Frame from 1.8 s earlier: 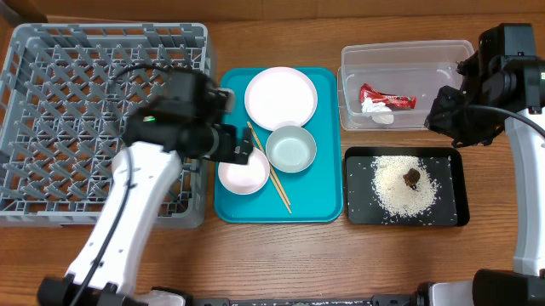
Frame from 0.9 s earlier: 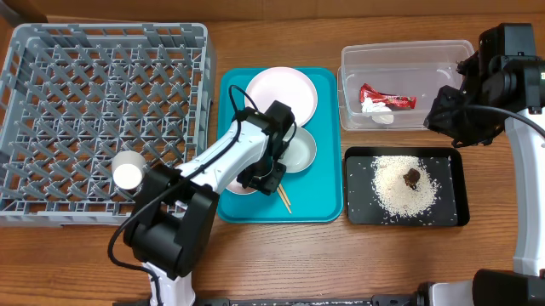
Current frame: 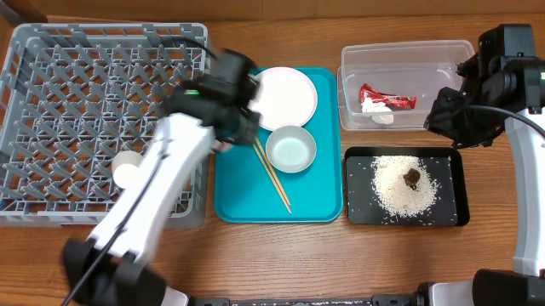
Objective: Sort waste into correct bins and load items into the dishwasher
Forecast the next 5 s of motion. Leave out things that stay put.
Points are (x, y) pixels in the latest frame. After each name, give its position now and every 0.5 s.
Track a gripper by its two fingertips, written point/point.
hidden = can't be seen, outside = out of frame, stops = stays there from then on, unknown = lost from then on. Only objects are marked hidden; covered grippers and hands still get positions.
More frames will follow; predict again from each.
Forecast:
pink bowl: (227, 130) (159, 102) (149, 99) (136, 107) (127, 128) stops
robot's left gripper: (240, 129)/(241, 129) (177, 102)/(177, 102) (159, 96)/(159, 96) (141, 102)/(141, 102) (124, 139)/(133, 120) (98, 141)/(120, 119) (171, 102)/(207, 101) (268, 95)/(305, 113) (300, 140)/(329, 161) (304, 164)/(304, 164) (312, 140)/(312, 140)
robot's right gripper: (426, 126)/(443, 132) (426, 126)/(443, 132) (426, 126)/(443, 132) (426, 126)/(443, 132) (426, 126)/(443, 132) (425, 126)/(443, 133) (414, 122)/(454, 137) stops

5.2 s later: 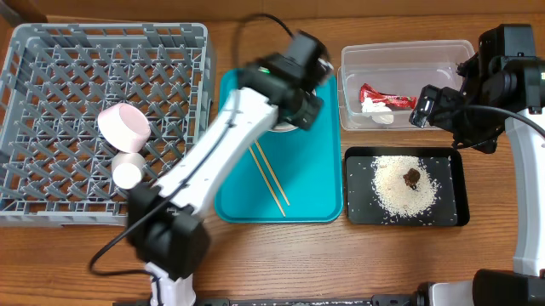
grey bowl: hidden (209, 66) (172, 59) (162, 70) (153, 80) (150, 87) (147, 94) hidden (147, 94) stops
robot's left gripper: (301, 111)/(301, 111) (224, 66)/(224, 66) (180, 55)/(180, 55) (164, 63)/(164, 63) (140, 79)/(136, 63) (102, 70)/(113, 49) (156, 91)/(192, 70) (223, 119)/(268, 106) (236, 172)/(274, 154) (233, 180)/(270, 165) (235, 186)/(266, 175)

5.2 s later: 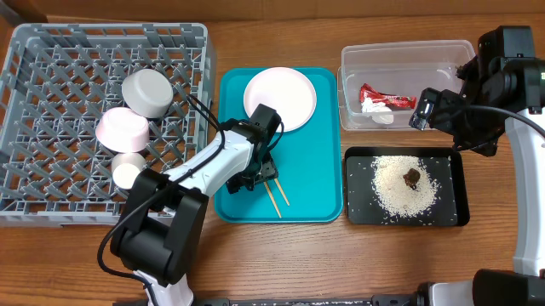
wooden chopstick: (261, 174) (256, 175) (249, 158) (229, 140) (190, 123) hidden hidden hidden hidden hidden hidden
wooden chopstick: (267, 163) (267, 163) (267, 163) (267, 163) (267, 163) (267, 163) (267, 163) (267, 163) (255, 150) (239, 133) (227, 120)
robot's left gripper: (238, 185)/(264, 176) (252, 183)/(260, 180) (246, 178)/(246, 178) (223, 125)/(223, 125) (182, 118)/(182, 118) (179, 127)/(193, 127) (217, 121)/(236, 118) (253, 161)/(274, 157) (261, 170)/(262, 169) (250, 164)/(250, 164) (205, 110)/(206, 110)

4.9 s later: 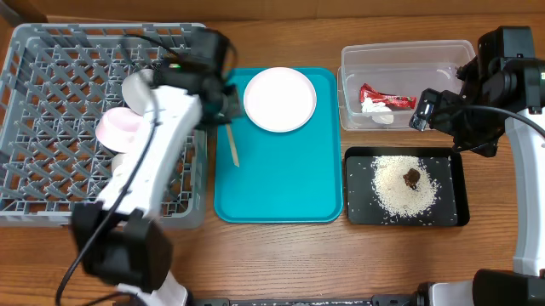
pale pink plate: (279, 99) (279, 99) (279, 99) (279, 99) (279, 99) (270, 110) (255, 128) (245, 106) (219, 82) (198, 72) (192, 88)
robot's left gripper: (221, 114)/(221, 114) (182, 112)/(182, 112) (175, 117)/(194, 116) (218, 103)/(241, 106) (277, 113)/(301, 127) (268, 142)/(280, 150) (283, 149)/(283, 149) (282, 125)/(282, 125) (242, 79)/(242, 79) (207, 65)/(207, 65) (193, 72)/(194, 72)

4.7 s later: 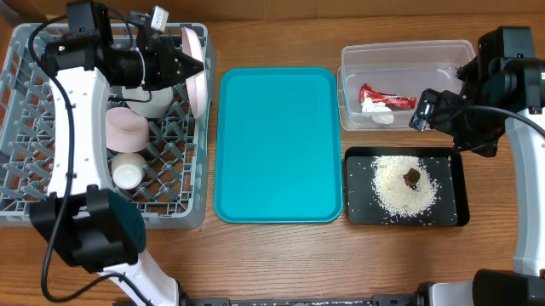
pale pink plate: (194, 72) (191, 98) (191, 110) stops
robot's left gripper: (201, 66)/(201, 66) (185, 79)/(192, 72) (164, 98)/(187, 81) (163, 102)/(205, 97) (166, 134)/(212, 132) (162, 152)/(209, 149) (150, 170)/(200, 171) (149, 186)/(200, 189) stops
robot's right gripper: (411, 125)/(458, 142) (411, 125)/(458, 142) (411, 124)/(458, 141) (379, 92)/(423, 101) (360, 118)/(402, 125) (372, 121)/(417, 125) (395, 152)/(444, 153) (404, 163)/(455, 164) stops

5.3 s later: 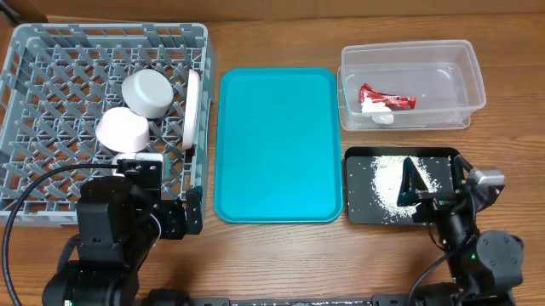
robot's left gripper: (150, 187)/(200, 190) (150, 187)/(200, 190) (150, 187)/(200, 190) (150, 187)/(200, 190) (150, 187)/(200, 190) (150, 187)/(200, 190) (150, 187)/(200, 190) (148, 186)/(198, 188) (149, 183)/(196, 183) stops
robot's right gripper: (407, 159)/(455, 157) (406, 165)/(454, 160) (408, 166)/(456, 159) (399, 169)/(443, 168) (395, 172)/(438, 171) stops

